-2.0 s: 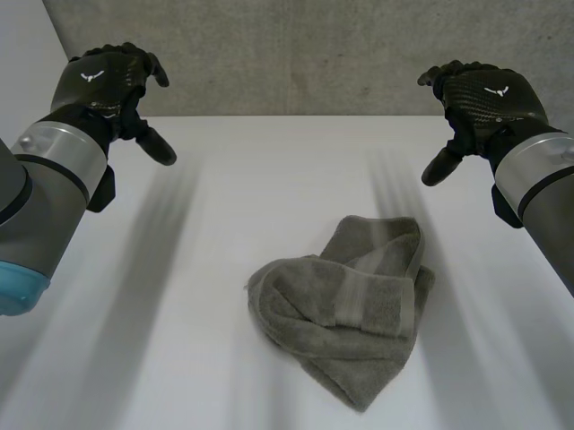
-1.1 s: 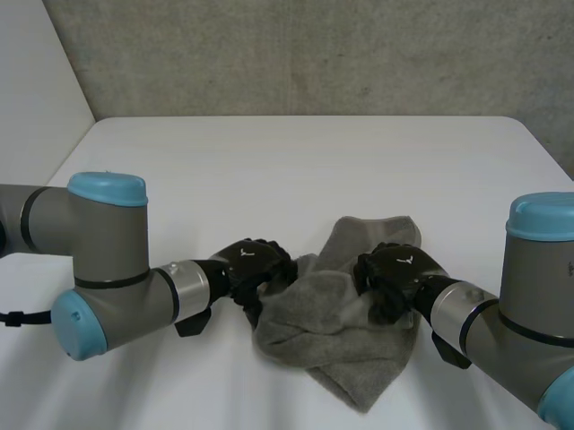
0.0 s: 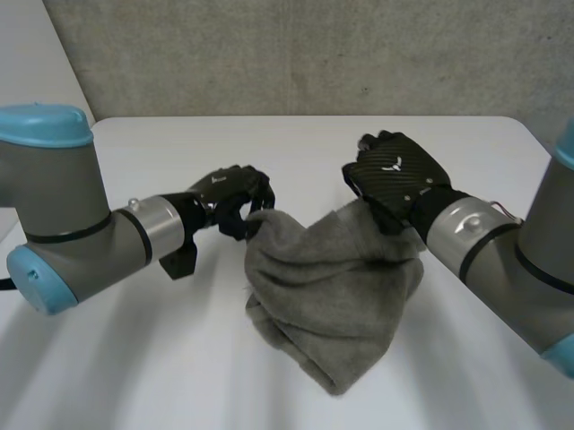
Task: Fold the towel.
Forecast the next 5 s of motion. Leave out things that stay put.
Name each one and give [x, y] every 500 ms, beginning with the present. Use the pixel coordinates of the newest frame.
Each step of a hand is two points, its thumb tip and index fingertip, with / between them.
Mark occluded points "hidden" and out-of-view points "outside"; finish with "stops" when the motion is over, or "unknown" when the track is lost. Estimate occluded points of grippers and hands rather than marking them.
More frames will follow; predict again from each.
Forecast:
gray towel: [333, 286] [251, 82] [278, 182] [291, 247] [289, 250] [291, 242] [296, 223] [301, 204] [310, 202] [321, 212] [320, 213]
left robot hand: [248, 233]/[267, 212] [176, 20]/[196, 11] [241, 193]/[263, 160] [266, 271]/[291, 214] [217, 269]/[253, 215] [186, 267]/[220, 223] [173, 228]/[198, 200] [159, 189]/[176, 177] [163, 198]/[178, 179] [178, 238]/[196, 198] [191, 211]/[207, 169]
right robot hand: [386, 228]/[357, 194] outside outside [423, 269]/[384, 199] [384, 297]/[346, 237] [374, 275]/[344, 237] [386, 221]/[357, 184] [399, 168]/[370, 131] [413, 177]/[385, 140] [428, 229]/[401, 191] [425, 245]/[397, 205]

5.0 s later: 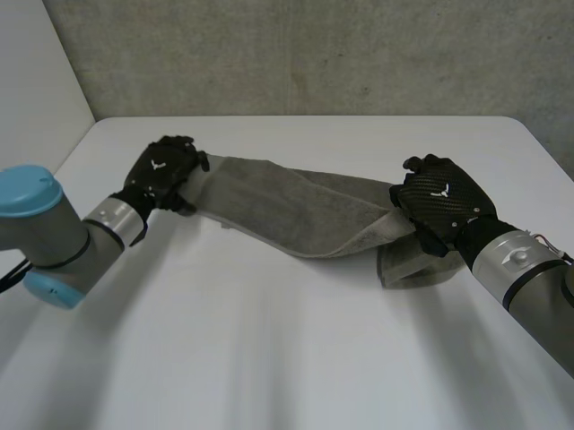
gray towel: [320, 213] [319, 214] [318, 215] [317, 216] [314, 221] [308, 229] stops
left robot hand: [191, 211]/[207, 169] [191, 208]/[204, 173] [209, 209]/[221, 176] [213, 211]/[225, 186] [207, 214]/[221, 193] [184, 232]/[201, 214] [184, 264]/[206, 235] [190, 253]/[205, 215] [201, 256]/[215, 216] [208, 256]/[221, 212] [205, 259]/[219, 218]
right robot hand: [425, 245]/[397, 205] [423, 249]/[396, 209] [423, 251]/[394, 211] [422, 253]/[394, 213] [423, 253]/[394, 213] [426, 250]/[397, 211] [425, 252]/[397, 211] [423, 255]/[394, 216] [422, 258]/[394, 219] stops

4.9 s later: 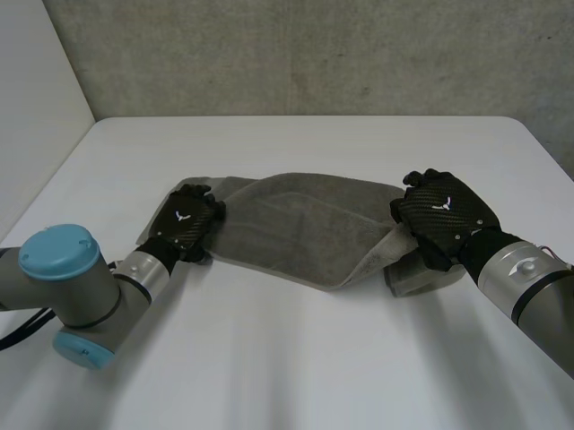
gray towel: [308, 231] [308, 233] [314, 230] [314, 246] [323, 206] [299, 208] [286, 208] [291, 211] [298, 221] stops
left robot hand: [206, 260]/[221, 218] [198, 254]/[213, 218] [180, 231]/[195, 208] [143, 232]/[162, 212] [151, 201]/[167, 183] [161, 236]/[179, 211] [162, 256]/[185, 216] [150, 247]/[175, 196] [159, 254]/[181, 213] [185, 280]/[206, 241] [177, 263]/[195, 226]
right robot hand: [425, 258]/[397, 219] [422, 262]/[394, 224] [428, 250]/[401, 213] [448, 261]/[419, 231] [432, 149]/[407, 116] [428, 200]/[401, 167] [435, 234]/[408, 199] [461, 235]/[440, 200] [481, 231]/[465, 199] [483, 234]/[465, 201] [482, 239]/[463, 206]

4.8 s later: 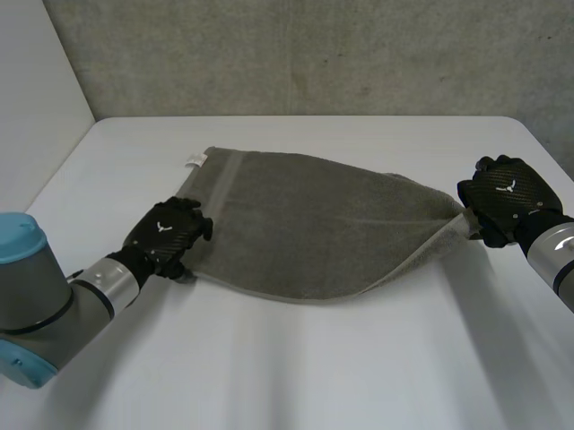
gray towel: [301, 225] [298, 224] [295, 223] [295, 231] [300, 253] [302, 256] [303, 251] [303, 202] [300, 85] [285, 131] [301, 213]
left robot hand: [189, 279]/[208, 238] [159, 240]/[176, 207] [129, 201]/[143, 176] [112, 189]/[125, 170] [130, 235]/[142, 218] [133, 243]/[144, 225] [132, 243]/[144, 226] [119, 186]/[132, 167] [90, 38]/[106, 18] [109, 129]/[123, 111] [148, 247]/[164, 223]
right robot hand: [483, 236]/[465, 202] [482, 244]/[461, 212] [481, 252]/[458, 221] [475, 266]/[451, 236] [466, 291]/[441, 258] [470, 292]/[443, 255] [481, 272]/[453, 236] [487, 261]/[460, 231] outside [488, 147]/[466, 109] [482, 234]/[462, 205]

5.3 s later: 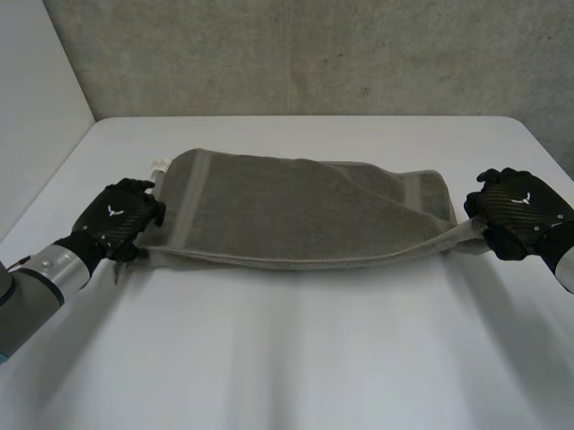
gray towel: [300, 212] [301, 227] [300, 237] [300, 247] [302, 241] [302, 242] [302, 242] [302, 242] [323, 240] [341, 245] [302, 255]
left robot hand: [137, 254]/[160, 224] [150, 272]/[163, 256] [79, 213]/[93, 197] [143, 222]/[156, 207] [157, 207]/[170, 185] [159, 213]/[182, 158] [159, 228]/[183, 157] [171, 250]/[191, 178] [172, 255]/[191, 185] [170, 254]/[188, 181] [167, 256]/[185, 183]
right robot hand: [490, 241]/[471, 213] [488, 256]/[470, 232] [524, 246]/[496, 225] [480, 211]/[457, 188] [465, 213]/[445, 184] [473, 204]/[444, 140] [486, 257]/[455, 180] [480, 289]/[449, 228] [526, 251]/[506, 219] [401, 159]/[372, 113] [268, 236]/[244, 199]

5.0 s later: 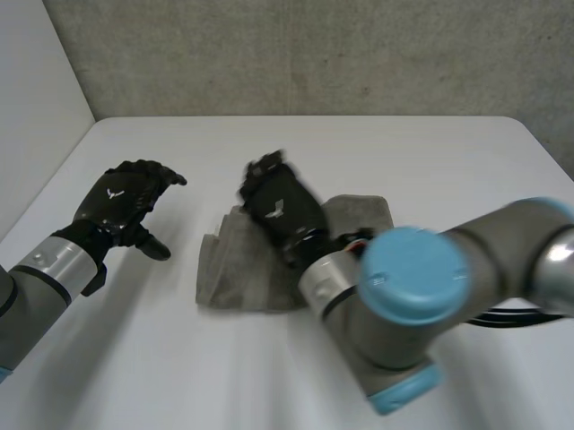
gray towel: [302, 255] [302, 255] [305, 259] [308, 262] [307, 267] [307, 272] [307, 273] [301, 275] [287, 283] [282, 286] [280, 288]
left robot hand: [167, 256]/[185, 183] [203, 281]/[229, 206] [195, 272]/[219, 196] [187, 263]/[210, 185] [223, 254]/[245, 176] [259, 244]/[280, 168] [281, 278]/[296, 230] [273, 279]/[286, 251] [255, 285]/[266, 260] [242, 310]/[252, 282] [233, 312]/[251, 247]
right robot hand: [268, 236]/[244, 199] [413, 300]/[387, 240] [358, 276]/[330, 228] [303, 253]/[272, 217] [346, 260]/[321, 201] [390, 266]/[371, 186] [412, 279]/[393, 196] [413, 285]/[394, 203] [407, 294]/[383, 212] [401, 298]/[375, 216] [395, 288]/[368, 205]

